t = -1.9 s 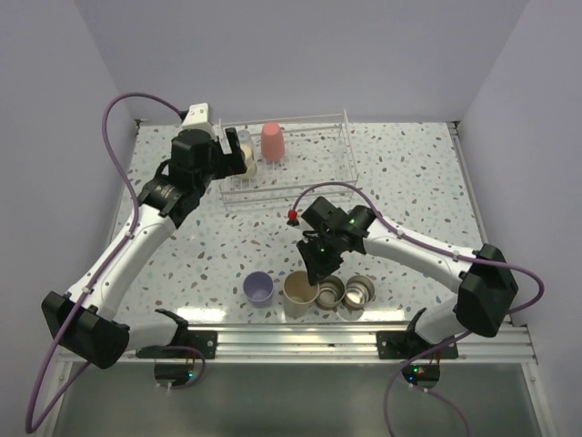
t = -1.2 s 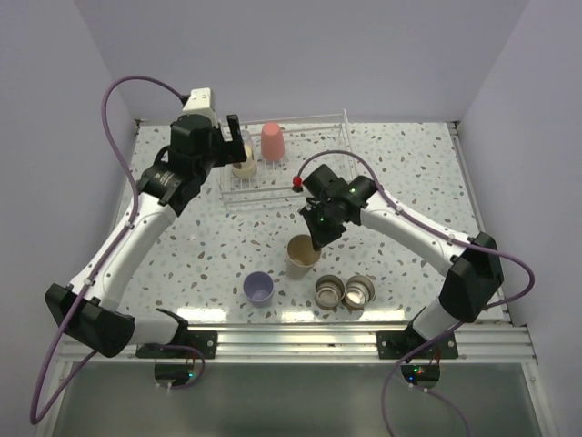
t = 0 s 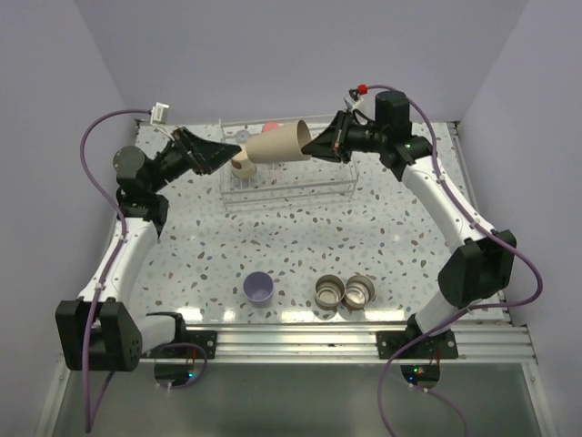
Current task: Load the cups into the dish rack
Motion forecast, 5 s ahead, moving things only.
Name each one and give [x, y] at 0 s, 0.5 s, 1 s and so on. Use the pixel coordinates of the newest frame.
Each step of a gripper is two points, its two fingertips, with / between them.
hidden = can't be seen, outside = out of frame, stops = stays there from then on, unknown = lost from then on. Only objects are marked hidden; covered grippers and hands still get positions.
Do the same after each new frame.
tall beige cup: [278, 143] [267, 138] [260, 137] [256, 137] [254, 137] [254, 139] [256, 127] [267, 101] [281, 141] [280, 158] [271, 163]
robot's left gripper: [230, 146]/[239, 146] [236, 142]/[238, 147] [237, 140]/[235, 145] [238, 143]/[234, 147] [237, 141]/[233, 145] [237, 143]/[234, 145] [237, 138]/[238, 138] [246, 94]/[261, 95] [278, 132]/[300, 139] [267, 145]/[287, 154] [259, 154]/[279, 161]
robot's right gripper: [302, 151]/[303, 152] [293, 147]/[293, 148] [285, 147]/[285, 148] [279, 147]/[279, 148] [277, 148]/[277, 149] [276, 151]/[277, 155] [291, 157]/[303, 173] [327, 168]/[349, 178] [338, 181]/[362, 189] [339, 188]/[364, 196] [339, 189]/[364, 197]

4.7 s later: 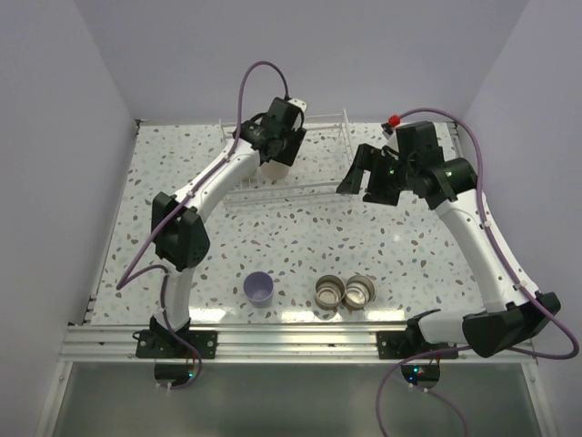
purple cup: [258, 289] [258, 289] [258, 289] [258, 289] [258, 289] [258, 289] [259, 290] [266, 288] [286, 253] [309, 196] [307, 167]
robot's left gripper: [267, 148]/[287, 157] [258, 153]/[278, 160] [258, 152]/[283, 160] [254, 141]/[284, 150] [198, 128]/[234, 125] [201, 149]/[234, 147] [196, 156]/[230, 153] [193, 163]/[226, 161] [192, 161]/[225, 158] [218, 153]/[249, 158] [245, 154]/[257, 157]
robot's right gripper: [339, 189]/[364, 197] [338, 190]/[363, 197] [337, 191]/[362, 198] [327, 196]/[353, 200] [281, 256]/[302, 243] [273, 275]/[291, 260] [267, 285]/[280, 274] [276, 282]/[277, 281] [308, 234]/[309, 233] [334, 192]/[335, 192] [324, 171]/[324, 171]

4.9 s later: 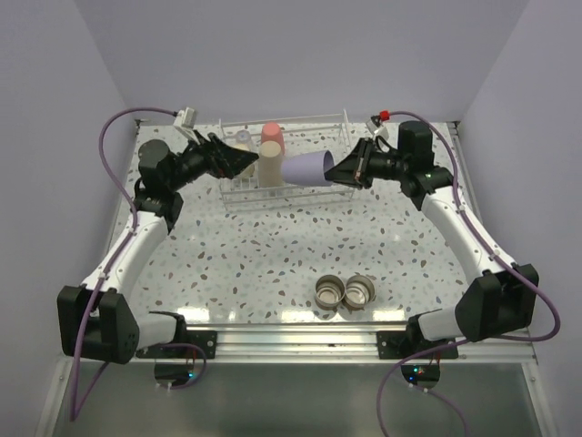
purple cup: [307, 168] [305, 156] [295, 154] [281, 154] [274, 155] [274, 156] [276, 151] [283, 120] [303, 125] [311, 147] [305, 165]
robot's left gripper: [241, 151]/[257, 155] [256, 154]/[255, 157] [262, 161]/[257, 156] [273, 162]/[268, 160] [273, 160]/[268, 160] [272, 159]/[269, 160] [273, 157]/[272, 159] [270, 118]/[281, 121] [285, 120]/[305, 123] [295, 143]/[315, 151] [292, 161]/[312, 170]
robot's right gripper: [324, 176]/[325, 177] [322, 164]/[322, 165] [307, 167]/[308, 167] [290, 167]/[290, 167] [289, 164]/[290, 164] [290, 165]/[290, 166] [298, 165]/[309, 178] [342, 173]/[354, 186] [351, 190]/[364, 201] [351, 197]/[364, 206] [345, 200]/[358, 208]

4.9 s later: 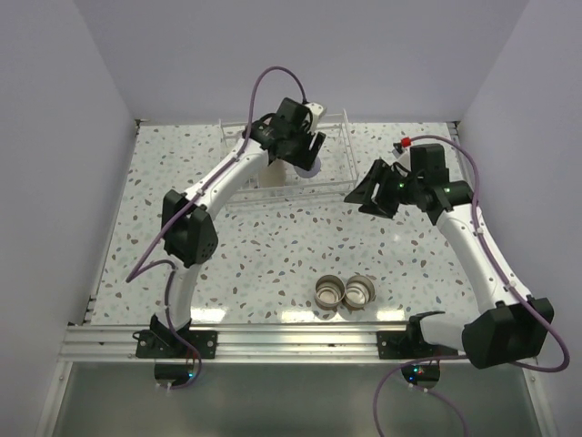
white and brown steel cup: [329, 292] [329, 292] [329, 292] [329, 292] [329, 292] [329, 292] [329, 292] [329, 292] [328, 294] [322, 274] [298, 179]
robot's left gripper: [293, 155]/[312, 165] [291, 167]/[310, 177] [289, 168]/[310, 180] [288, 165]/[313, 179] [288, 116]/[319, 129] [264, 122]/[297, 131] [281, 228]/[306, 244] [300, 272]/[322, 290] [318, 283]/[321, 285] [313, 268]/[313, 268] [284, 174]/[284, 174]
robot's right gripper: [346, 199]/[359, 208] [342, 199]/[355, 208] [340, 200]/[353, 208] [339, 200]/[352, 208] [339, 201]/[355, 206] [321, 239]/[343, 234] [348, 215]/[379, 213] [354, 221]/[386, 220] [359, 226]/[392, 225] [355, 218]/[390, 217] [325, 171]/[350, 177]

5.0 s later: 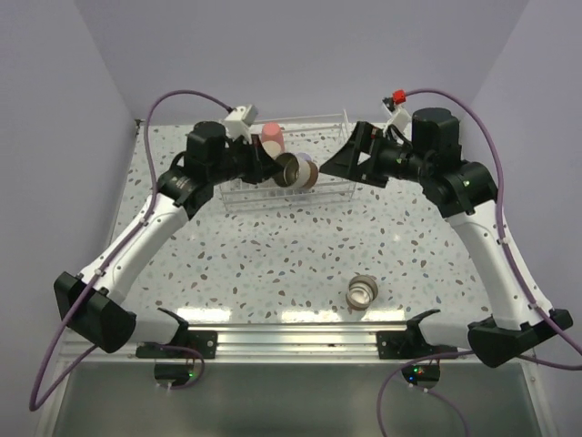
white and brown steel cup: [296, 171] [279, 142] [275, 133] [274, 131] [273, 129] [272, 131] [272, 133] [300, 116] [318, 106] [314, 126] [324, 138]
robot's left gripper: [282, 168]/[282, 168] [264, 132]/[264, 132] [262, 129]/[262, 129] [262, 129]/[262, 129] [261, 126]/[261, 126] [260, 126]/[260, 126] [262, 130]/[264, 131] [250, 139]/[259, 138] [237, 152]/[254, 151] [230, 157]/[250, 158] [232, 161]/[252, 161]
robot's right gripper: [322, 167]/[345, 173] [297, 125]/[307, 143] [294, 115]/[301, 136] [289, 112]/[294, 132] [281, 119]/[287, 139] [279, 119]/[282, 134] [279, 123]/[282, 139] [308, 109]/[314, 125] [323, 94]/[340, 106] [309, 118]/[332, 123] [319, 130]/[342, 133]

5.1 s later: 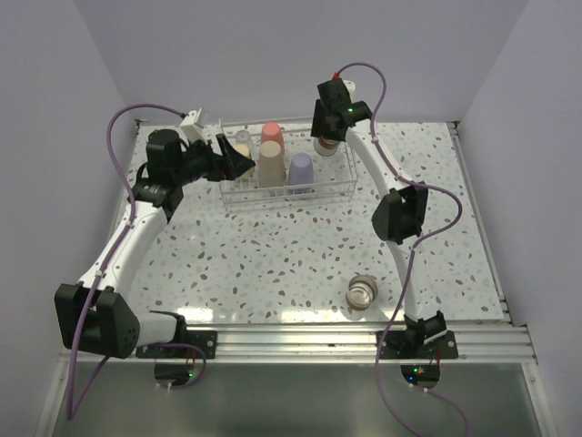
white and brown steel cup: [362, 292] [362, 292] [362, 292] [362, 292] [362, 292] [362, 292] [362, 292] [362, 292] [360, 292] [348, 275] [319, 217]
robot's left gripper: [234, 162]/[253, 162] [236, 164]/[255, 163] [237, 164]/[255, 164] [237, 164]/[255, 164] [267, 162]/[288, 170] [304, 226]/[322, 242] [331, 258]/[347, 276] [342, 270]/[355, 286] [351, 281]/[355, 285] [343, 275]/[344, 275] [305, 196]/[305, 196]
robot's right gripper: [320, 135]/[342, 137] [321, 142]/[343, 144] [317, 140]/[344, 143] [314, 114]/[344, 119] [343, 97]/[377, 105] [394, 150]/[431, 161] [406, 190]/[443, 202] [402, 196]/[440, 206] [400, 198]/[437, 208] [399, 188]/[436, 198] [377, 152]/[412, 161]

